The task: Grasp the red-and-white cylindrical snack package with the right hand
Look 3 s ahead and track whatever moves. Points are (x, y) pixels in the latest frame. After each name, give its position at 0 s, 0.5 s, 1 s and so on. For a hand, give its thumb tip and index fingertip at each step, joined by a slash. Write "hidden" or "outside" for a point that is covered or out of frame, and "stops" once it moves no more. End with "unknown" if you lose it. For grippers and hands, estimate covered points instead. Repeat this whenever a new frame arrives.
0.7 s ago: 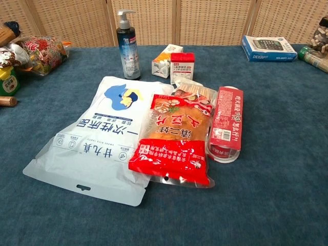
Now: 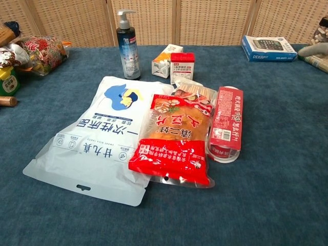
red-and-white cylindrical snack package: (226, 125) (226, 125) (226, 125) (227, 125) (237, 129) (252, 106) (246, 55)
red and clear bag of potato slices: (174, 141) (174, 141) (174, 141) (177, 147) (185, 167) stops
five-fingered robot hand: (327, 105)/(299, 54) (283, 124)/(239, 77) (255, 132)/(205, 97) (248, 136)/(196, 104) (251, 142)/(221, 127) (265, 123)/(237, 105) (261, 73)/(229, 51)

